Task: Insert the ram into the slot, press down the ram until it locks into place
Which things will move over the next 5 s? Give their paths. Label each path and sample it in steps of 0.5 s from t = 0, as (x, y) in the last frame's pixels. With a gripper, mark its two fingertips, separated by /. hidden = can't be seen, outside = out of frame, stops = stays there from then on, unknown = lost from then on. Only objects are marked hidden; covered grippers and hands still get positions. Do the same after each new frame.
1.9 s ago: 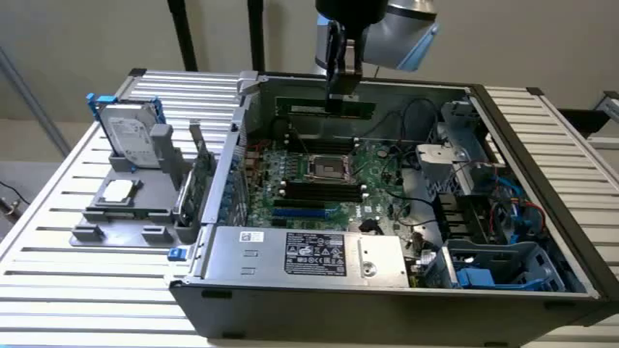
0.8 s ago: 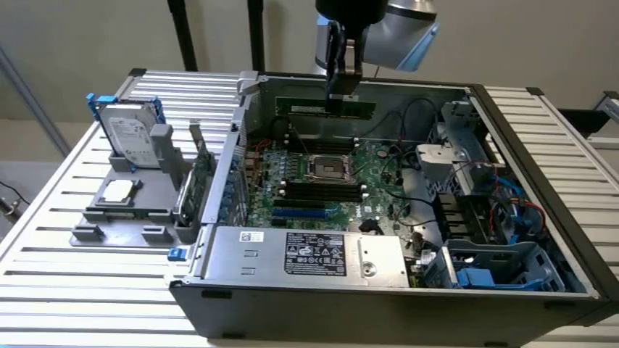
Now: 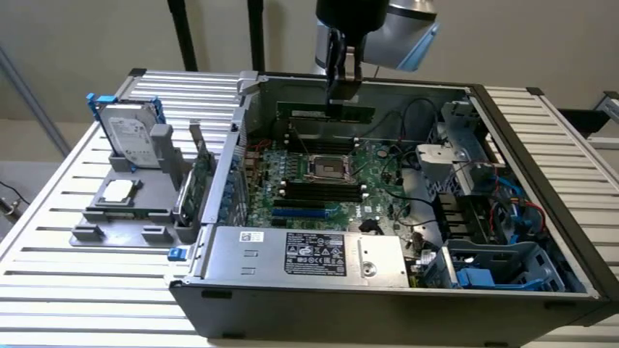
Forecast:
green RAM stick: (326, 112) (327, 117) (328, 123) (328, 127) (328, 131) (329, 136) (329, 140) (329, 144) (329, 149) (329, 153) (328, 158)
gripper: (336, 102)/(337, 104) (337, 107)/(337, 109) (338, 112)/(338, 113) (338, 117)/(338, 118) (338, 121)/(339, 122) (338, 125)/(338, 127) (337, 130)/(337, 131) (337, 134)/(337, 136) (336, 139)/(337, 140) (336, 143)/(336, 144) (335, 147)/(335, 149)

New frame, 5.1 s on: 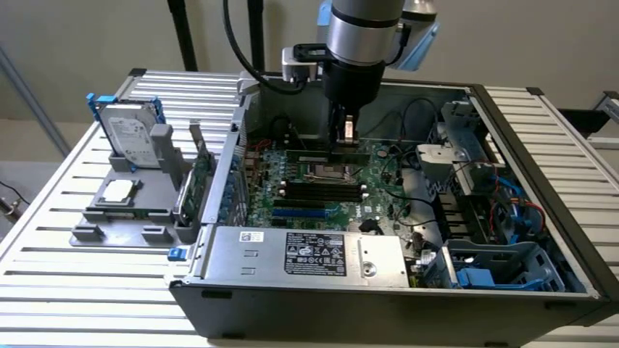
green RAM stick: (328, 159) (328, 162) (327, 167) (327, 171) (326, 175) (326, 179) (326, 181) (325, 183) stops
gripper: (335, 148)/(335, 149) (334, 152)/(334, 153) (333, 156)/(333, 157) (332, 160)/(332, 161) (332, 164)/(332, 165) (331, 167)/(331, 169) (331, 170)/(331, 172) stops

